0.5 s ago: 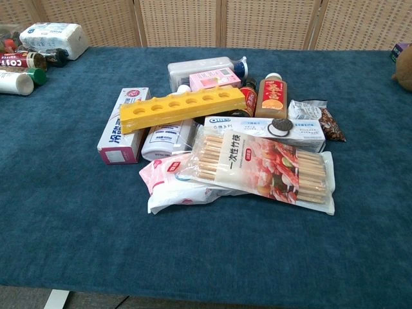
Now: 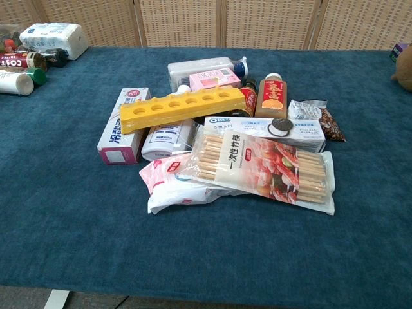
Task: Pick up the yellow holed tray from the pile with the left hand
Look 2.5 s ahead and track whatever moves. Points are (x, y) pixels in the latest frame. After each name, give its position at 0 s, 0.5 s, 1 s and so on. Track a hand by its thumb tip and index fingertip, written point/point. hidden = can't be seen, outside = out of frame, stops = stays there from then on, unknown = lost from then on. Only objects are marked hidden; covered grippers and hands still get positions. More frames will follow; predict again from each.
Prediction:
yellow holed tray: (183, 109) (183, 109) (183, 109) (180, 107) (166, 84) (149, 55)
left robot hand: outside (66, 106)/(90, 41) (152, 127)/(165, 71) (178, 126)/(185, 85) (171, 98)/(174, 67) (154, 69)/(157, 35)

